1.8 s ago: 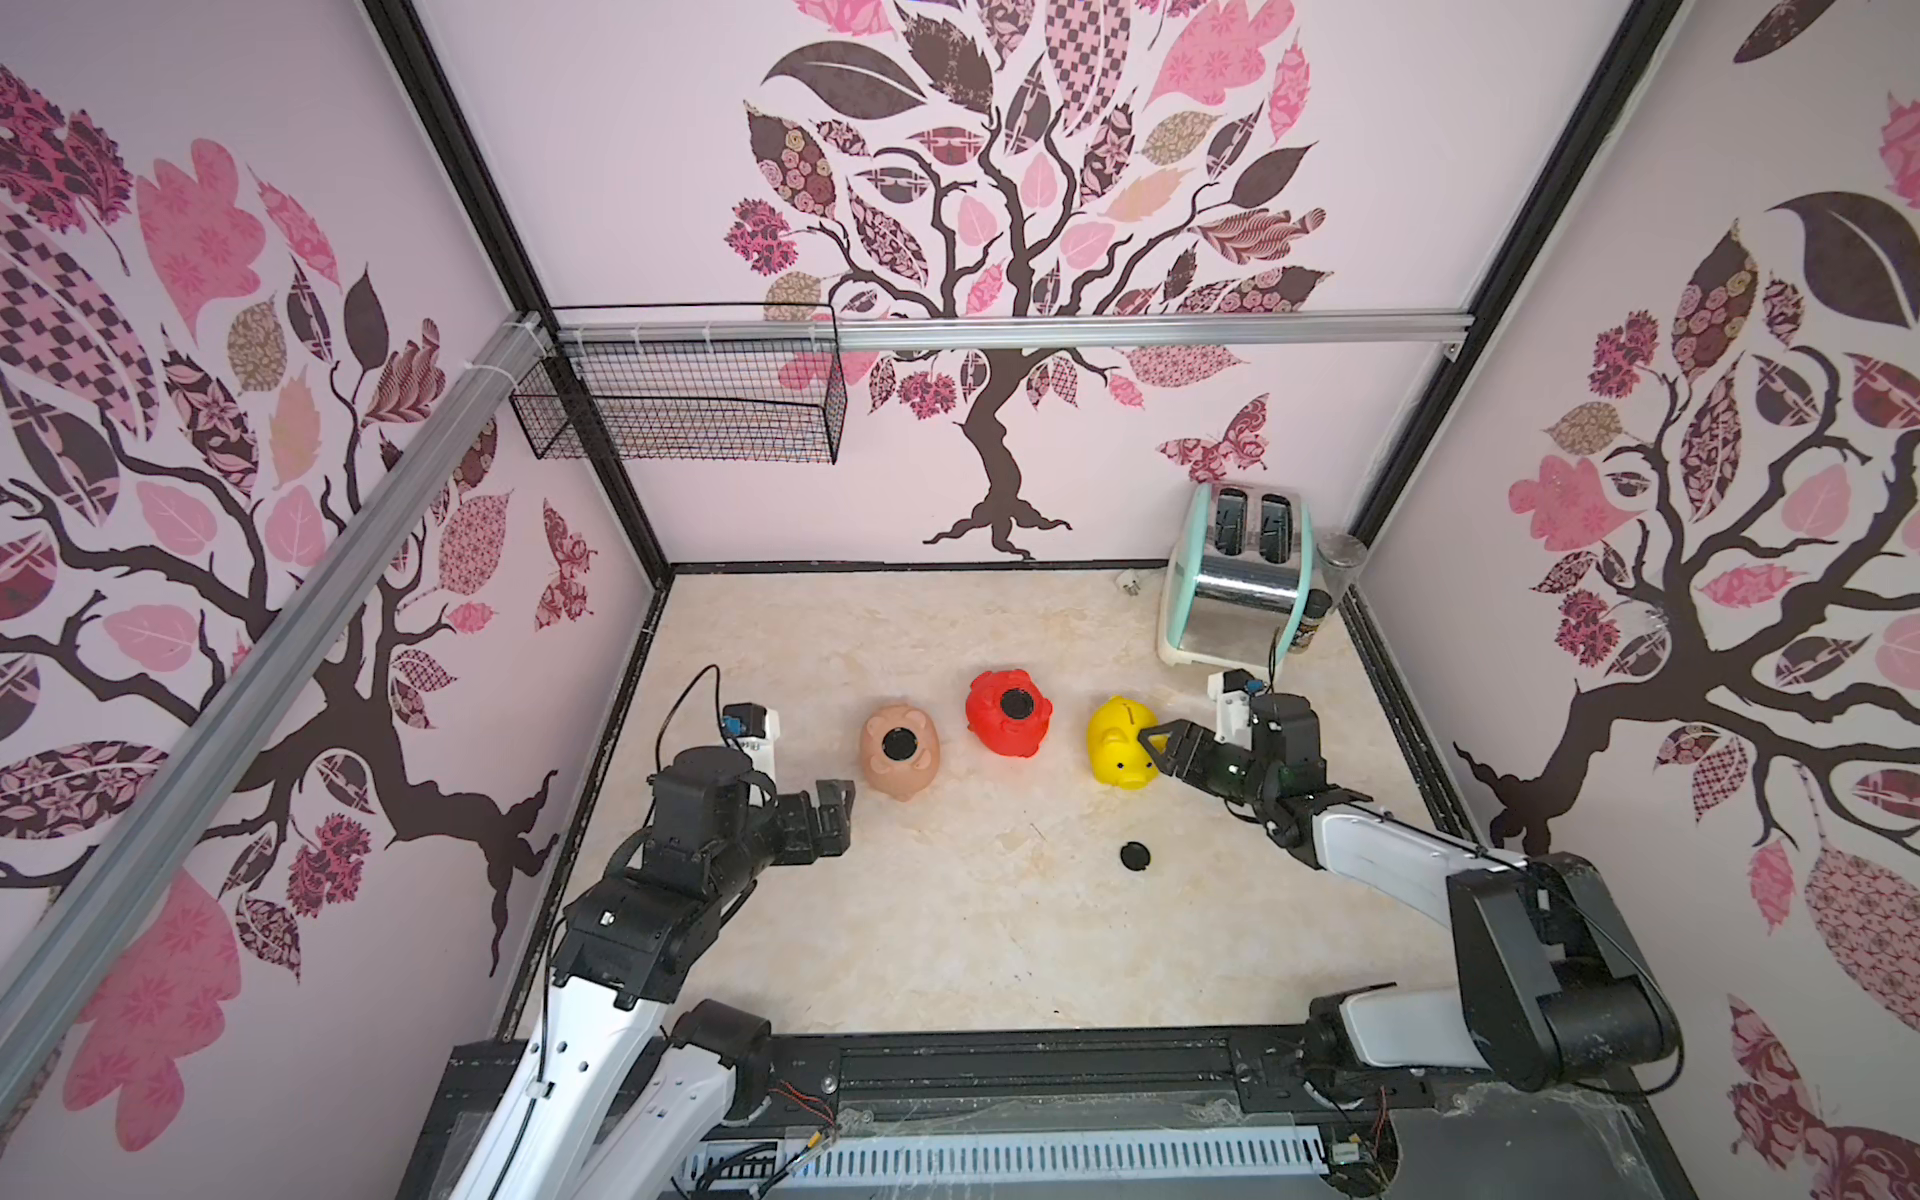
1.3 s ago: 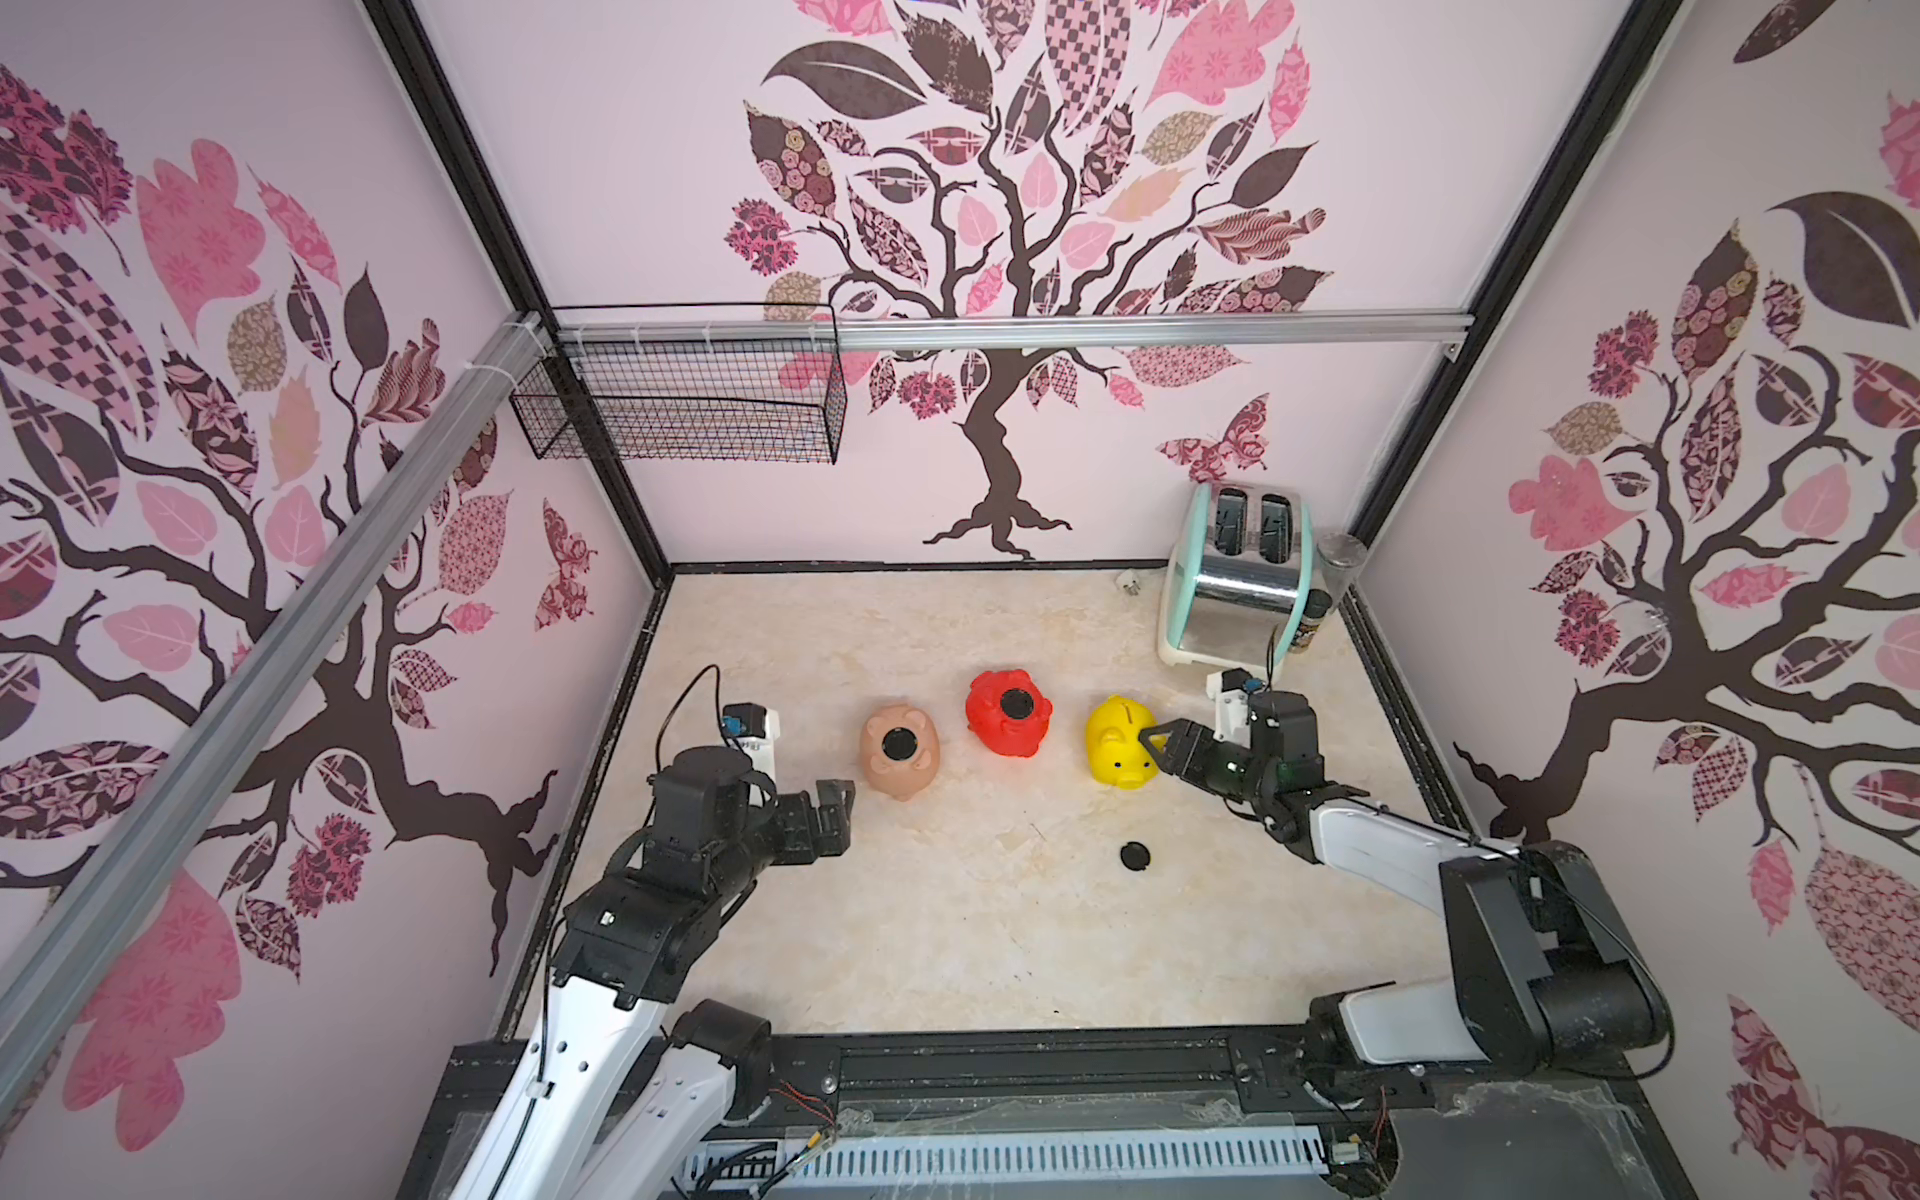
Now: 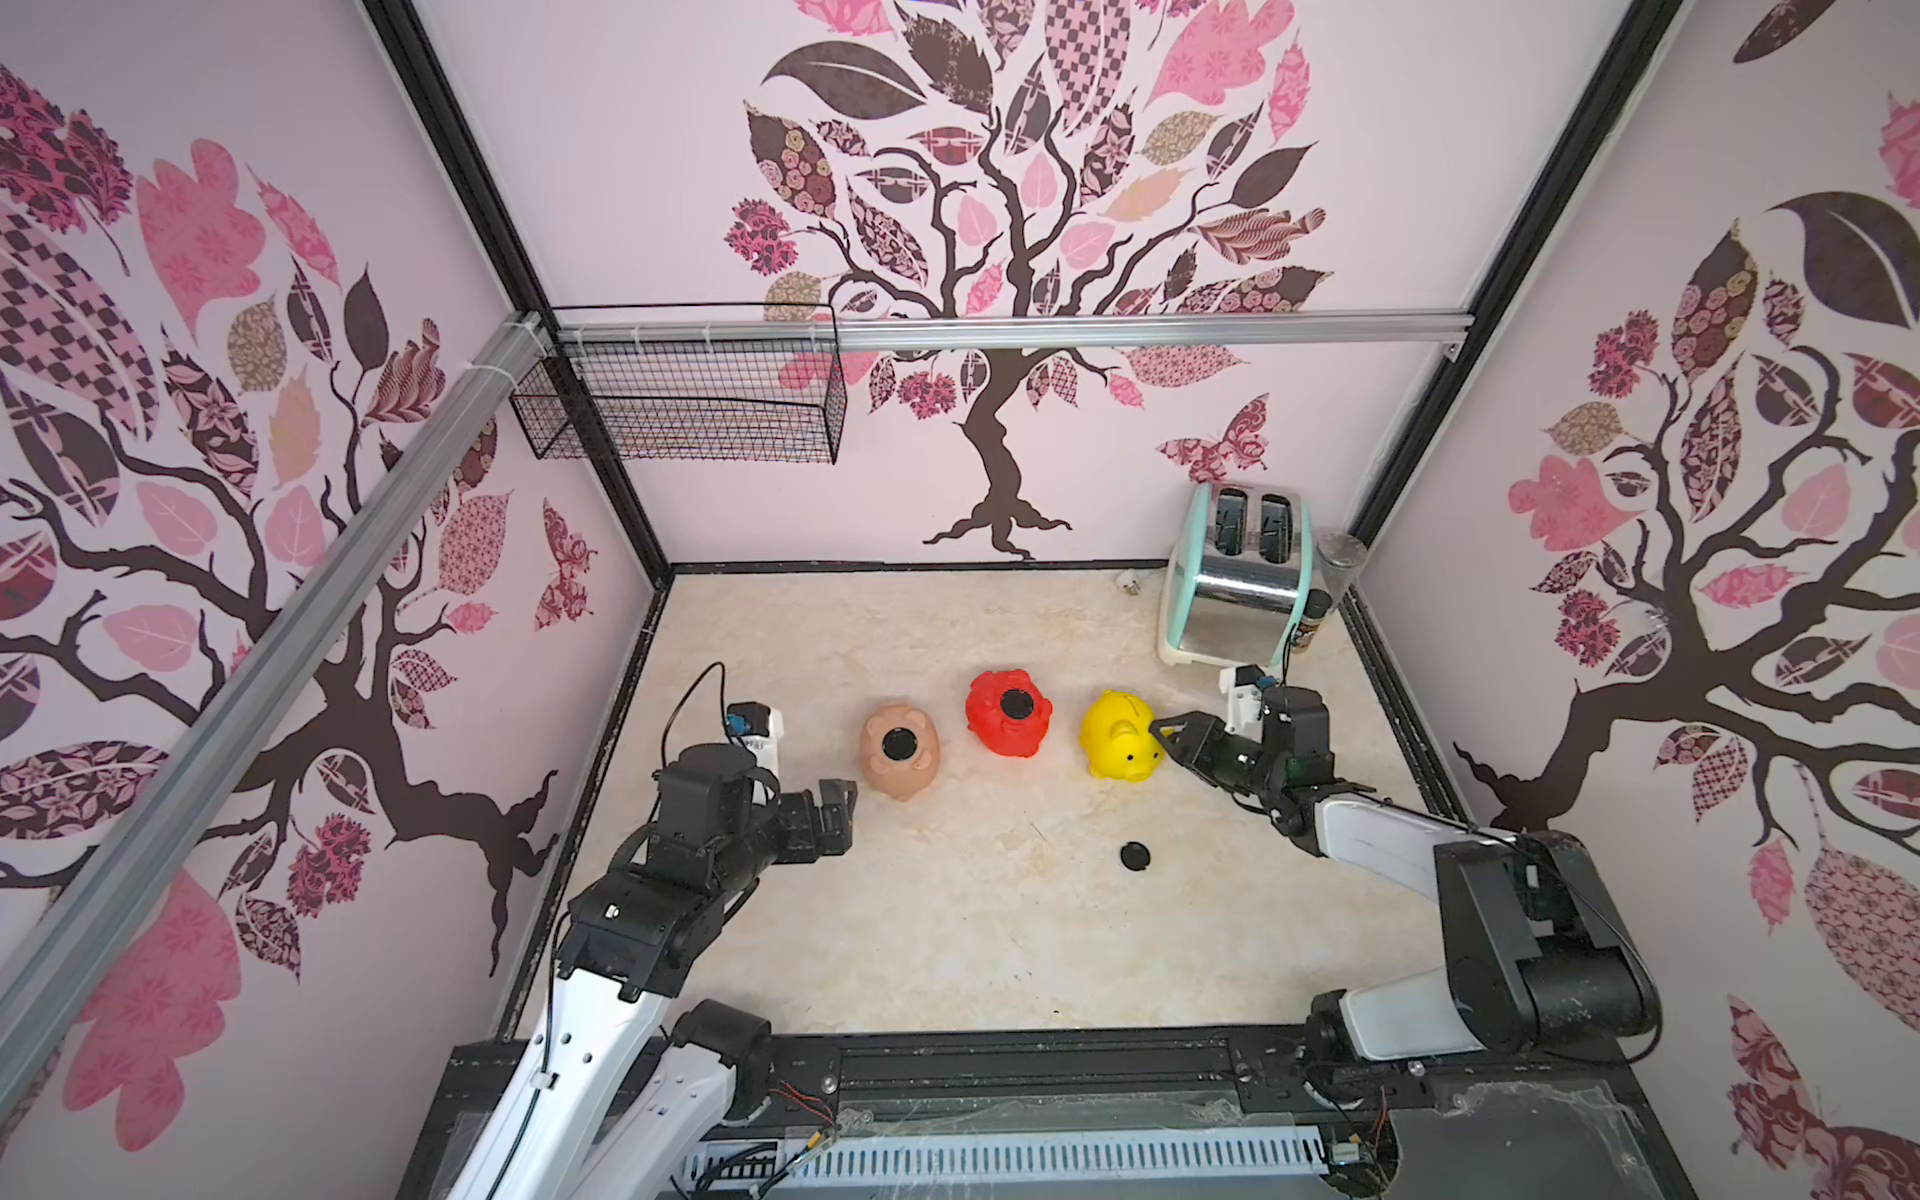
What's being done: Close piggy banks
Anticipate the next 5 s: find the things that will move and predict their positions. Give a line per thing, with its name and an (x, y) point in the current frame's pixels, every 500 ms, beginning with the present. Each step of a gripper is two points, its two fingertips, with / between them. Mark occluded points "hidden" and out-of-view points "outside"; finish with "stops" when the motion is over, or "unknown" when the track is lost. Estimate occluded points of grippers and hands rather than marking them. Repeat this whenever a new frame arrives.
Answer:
robot's right gripper: (1155, 725)/(1171, 735) (1165, 722)/(1182, 735) (1174, 726)/(1192, 740) (1181, 733)/(1203, 750) (1171, 681)/(1206, 698) (1139, 664)/(1184, 680) (1101, 658)/(1149, 664) (1088, 678)/(1126, 680) (1077, 695)/(1113, 693) (1090, 679)/(1143, 675) (1115, 749)/(1170, 743)

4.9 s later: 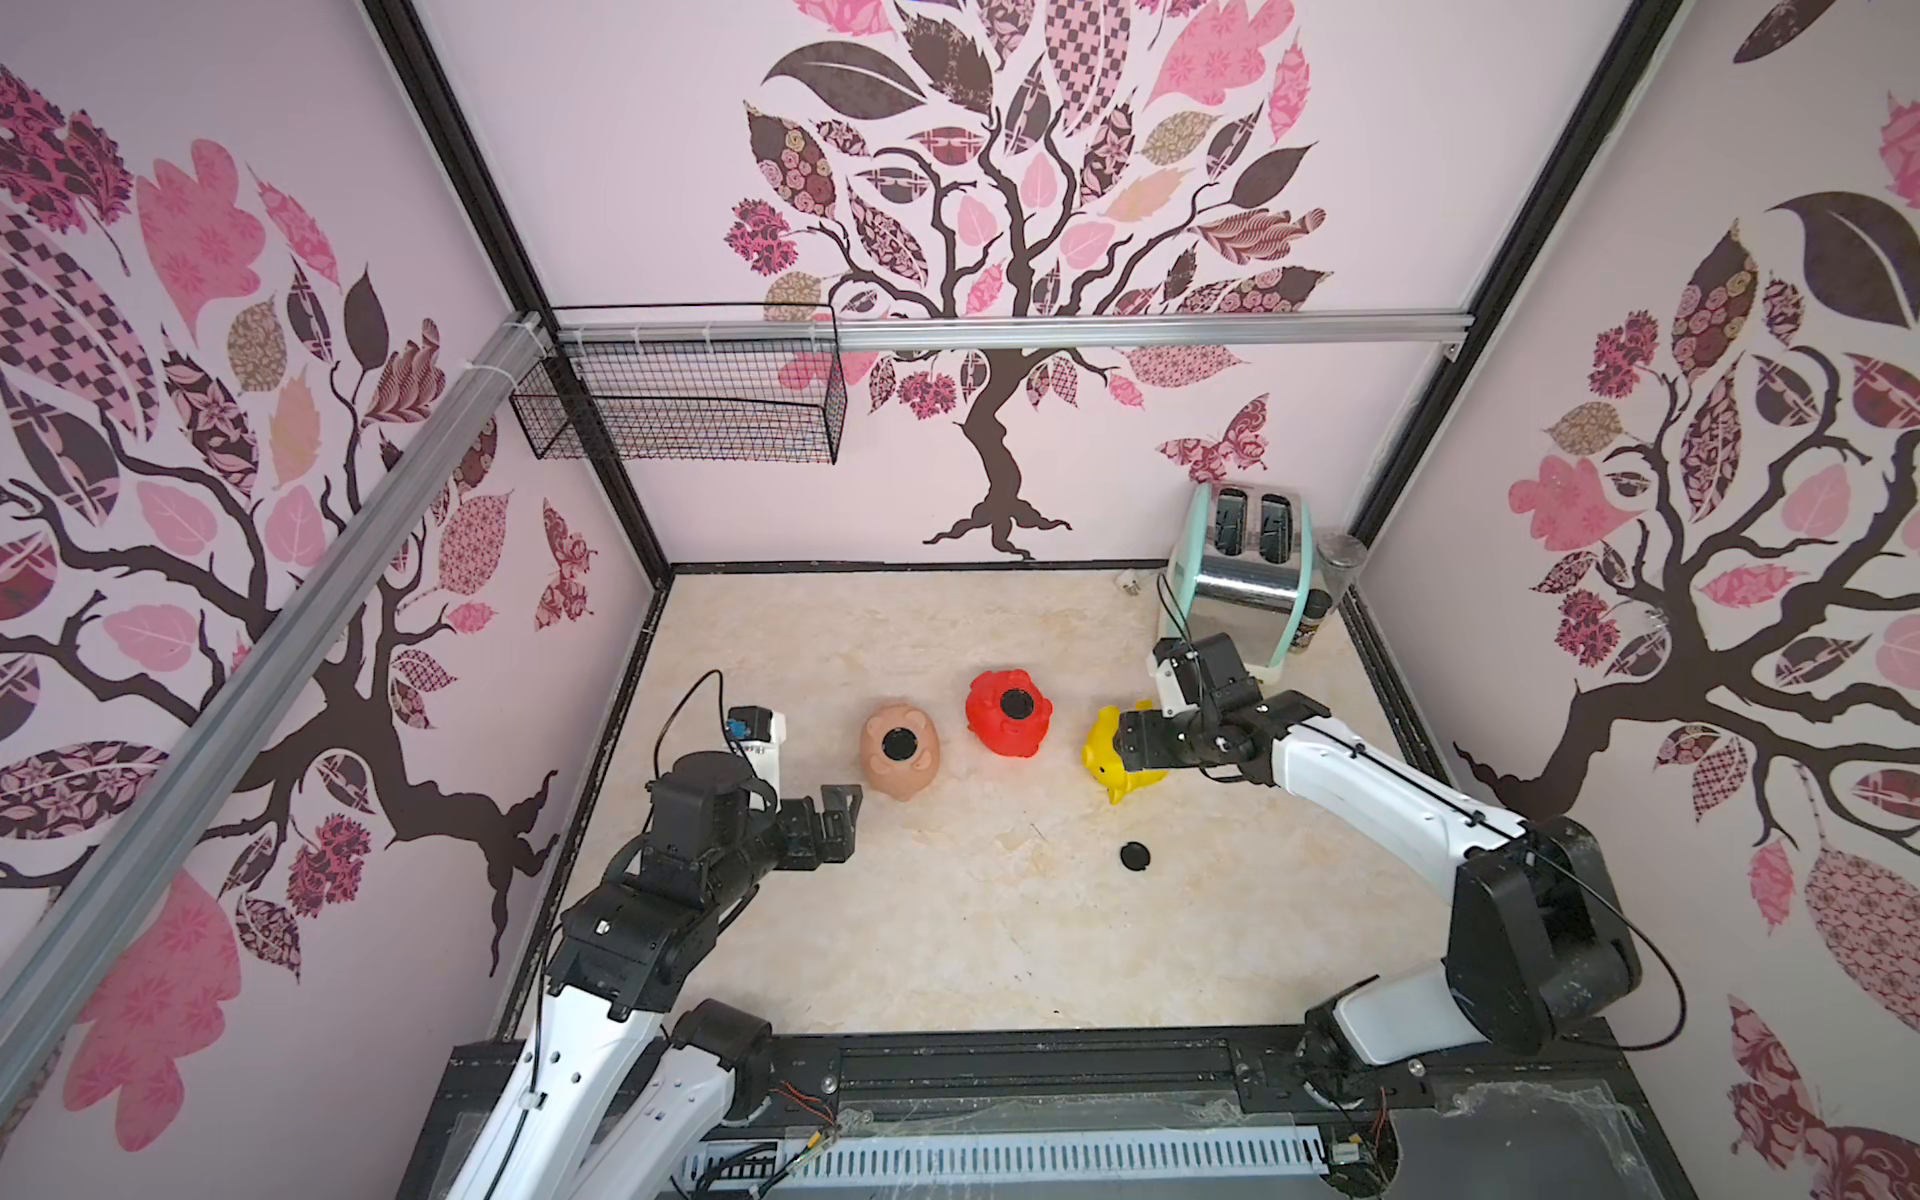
robot's right gripper: (1114, 740)/(1170, 735) (1121, 779)/(1176, 772) (1142, 780)/(1199, 773) (1138, 749)/(1199, 742) (1091, 713)/(1157, 693) (1087, 719)/(1153, 691) (1078, 723)/(1142, 692) (1067, 727)/(1130, 696) (1075, 732)/(1140, 702) (1085, 740)/(1149, 709) (1092, 735)/(1157, 704)

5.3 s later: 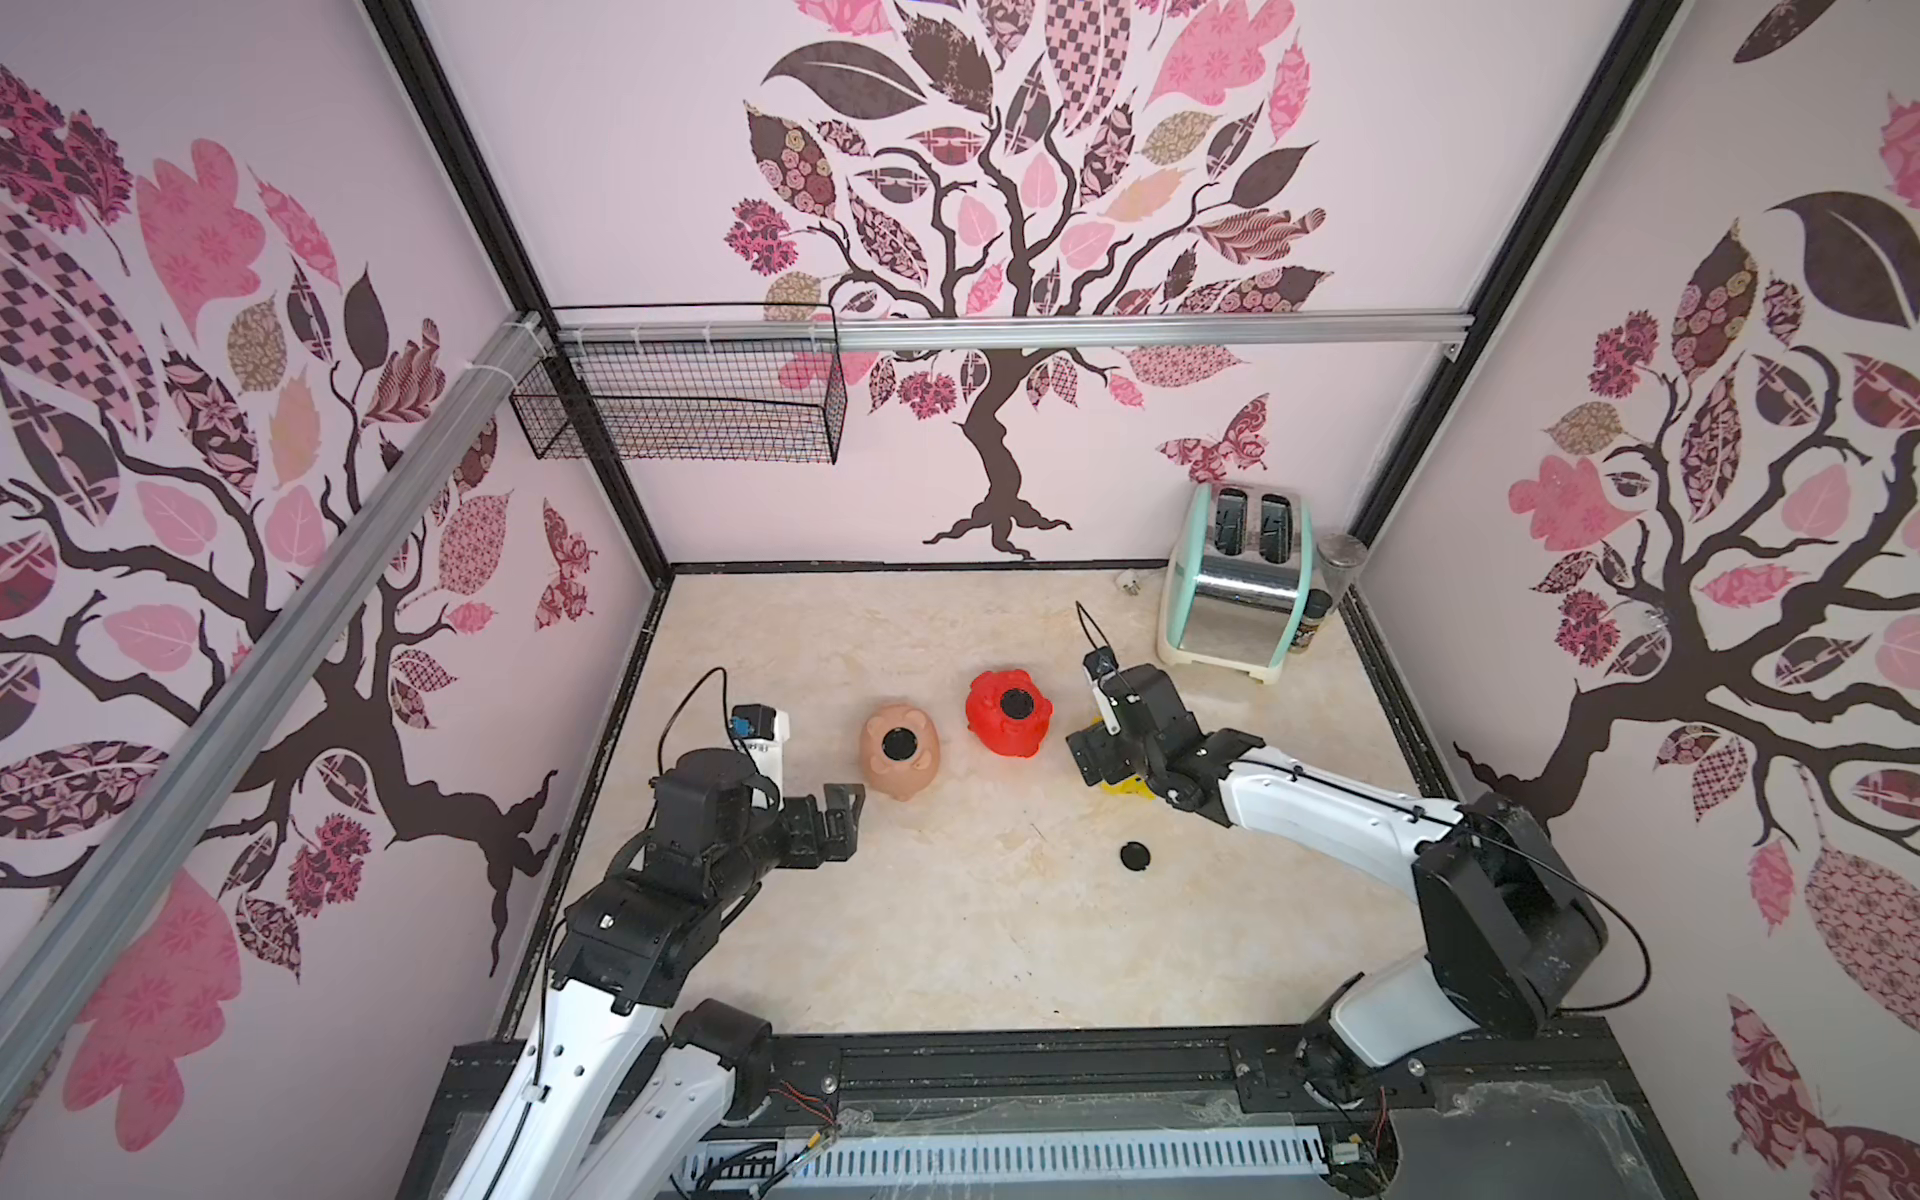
yellow piggy bank: (1128, 753) (1125, 756) (1127, 757) (1137, 759) (1150, 759) (1158, 759) (1165, 759) stops
robot's right gripper: (1079, 735)/(1142, 703) (1079, 739)/(1141, 707) (1087, 732)/(1143, 706) (1110, 721)/(1153, 708) (1134, 704)/(1166, 700) (1150, 701)/(1183, 701) (1164, 701)/(1201, 704) (1169, 707)/(1209, 711) (1176, 711)/(1218, 716) (1174, 695)/(1222, 700) (1157, 706)/(1212, 710)

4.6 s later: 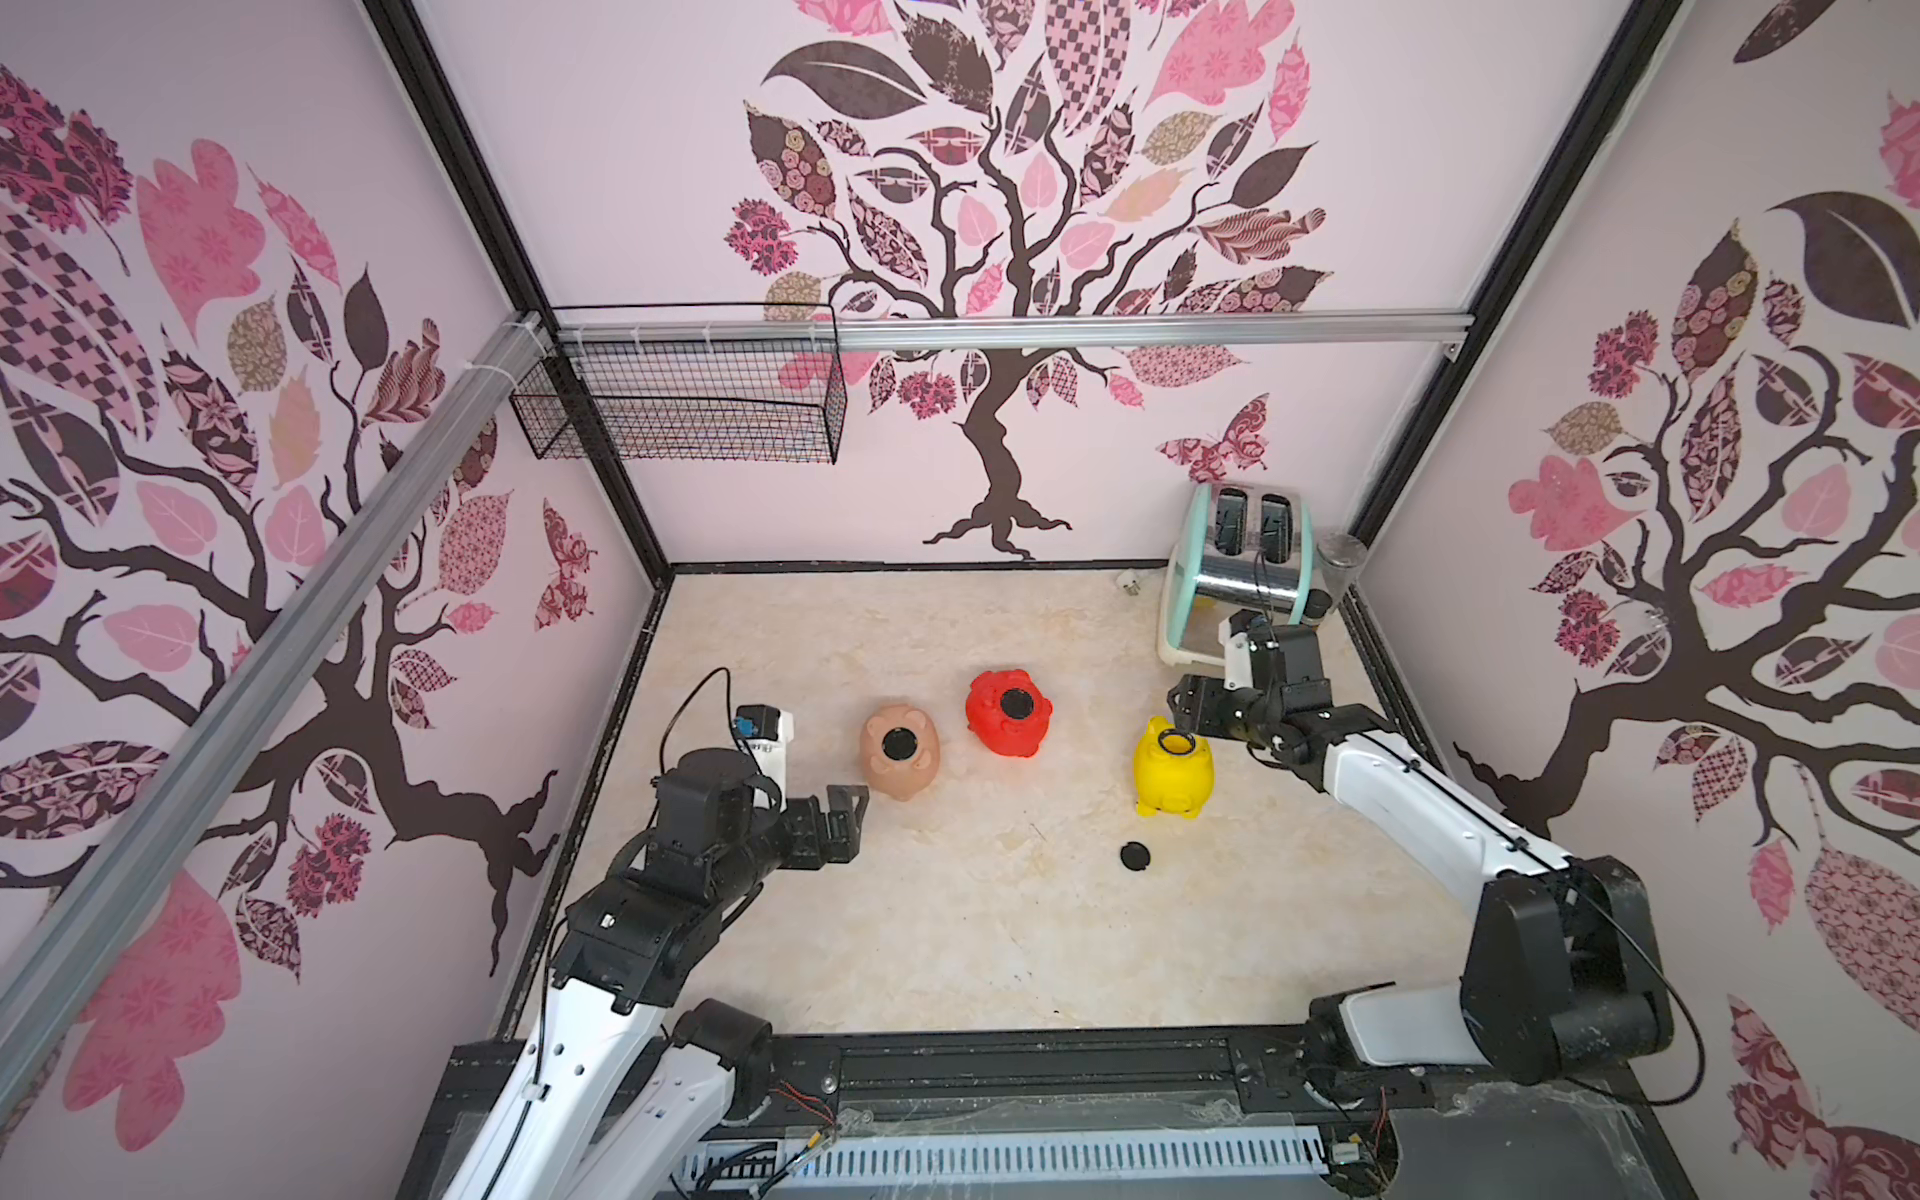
robot's right gripper: (1172, 693)/(1220, 699) (1150, 708)/(1207, 709) (1131, 728)/(1184, 719) (1133, 740)/(1163, 734) (1138, 733)/(1173, 725) (1145, 742)/(1179, 733) (1150, 749)/(1184, 739) (1146, 753)/(1185, 742) (1155, 793)/(1211, 786) (1156, 796)/(1207, 796) (1178, 805)/(1228, 807)

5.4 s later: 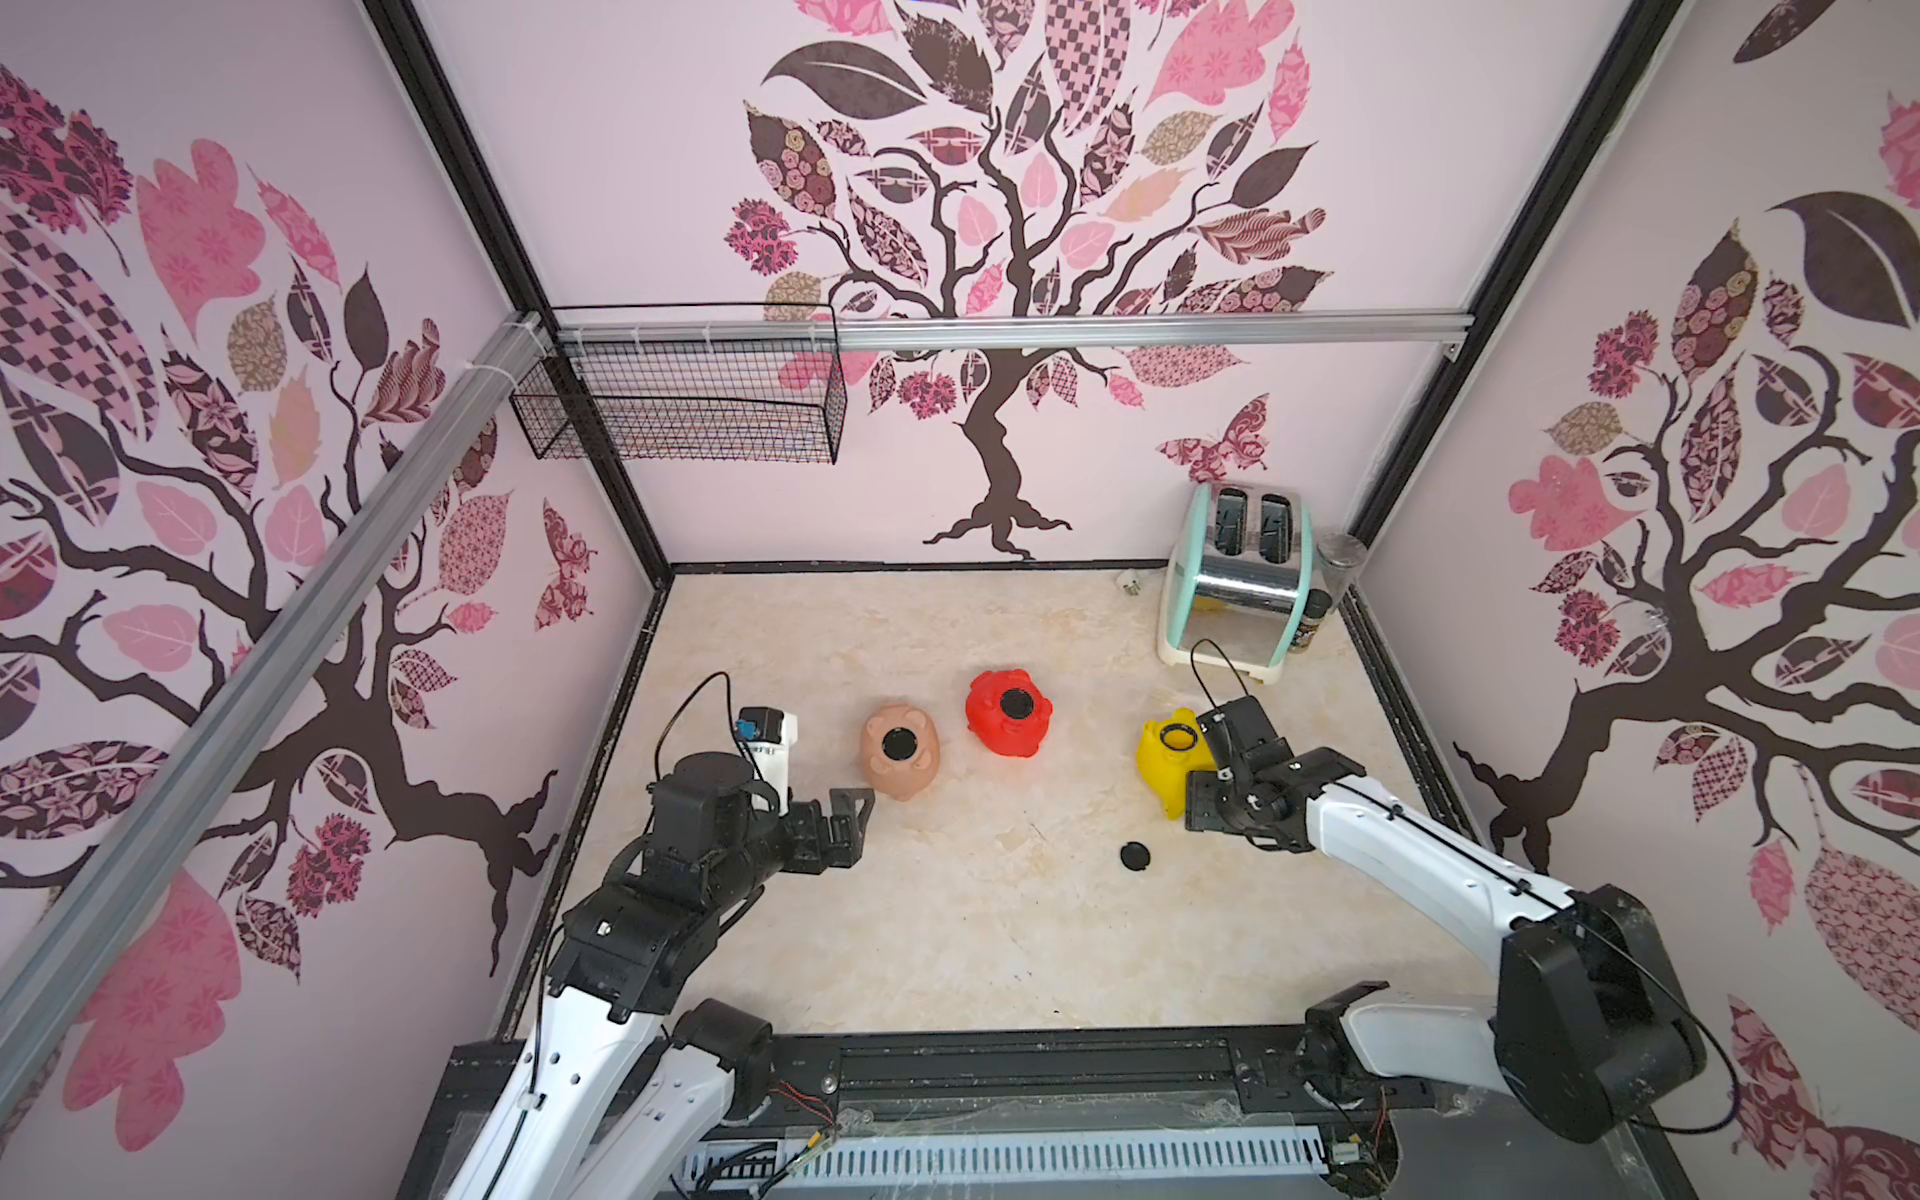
robot's left gripper: (796, 794)/(873, 797) (797, 794)/(875, 798) (800, 795)/(877, 800) (806, 797)/(883, 802) (909, 719)/(970, 727) (1069, 659)/(1113, 670) (1123, 661)/(1159, 666) (1138, 667)/(1170, 670) (1154, 685)/(1184, 689) (1148, 696)/(1176, 700) (1142, 701)/(1172, 706)
robot's right gripper: (1194, 801)/(1245, 805) (1214, 795)/(1266, 802) (1232, 792)/(1284, 806) (1245, 770)/(1292, 788) (1250, 754)/(1313, 797) (1244, 783)/(1296, 820) (1232, 797)/(1275, 824) (1225, 805)/(1266, 832) (1222, 811)/(1261, 836) (1220, 800)/(1258, 826) (1214, 789)/(1251, 815)

